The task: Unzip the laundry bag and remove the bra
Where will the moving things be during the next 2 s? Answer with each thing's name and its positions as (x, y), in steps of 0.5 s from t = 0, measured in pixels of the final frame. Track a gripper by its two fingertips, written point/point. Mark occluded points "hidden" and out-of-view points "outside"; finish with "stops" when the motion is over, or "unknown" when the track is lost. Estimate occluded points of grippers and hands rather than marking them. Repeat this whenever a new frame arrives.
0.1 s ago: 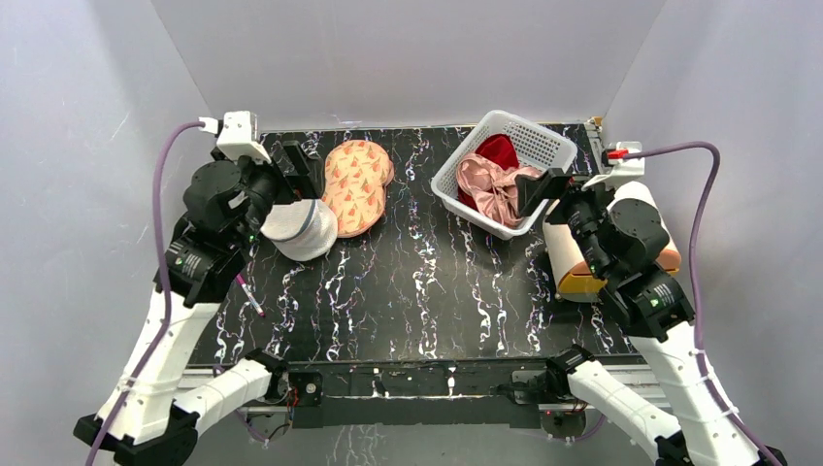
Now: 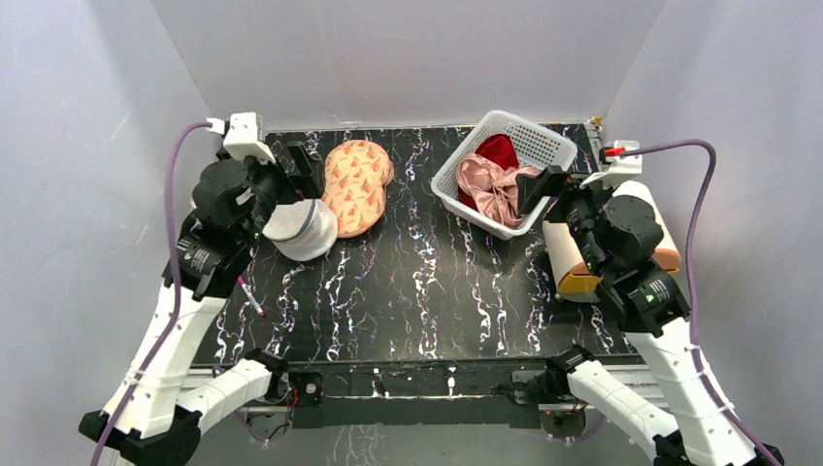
robot's left gripper: (278, 162)/(321, 160) (285, 180)/(323, 175) (285, 191)/(321, 183) (290, 195)/(321, 188) (305, 198)/(305, 198)
robot's right gripper: (518, 174)/(561, 174) (515, 166)/(554, 176) (472, 183)/(504, 185) (456, 192)/(484, 194) (453, 202)/(478, 204)

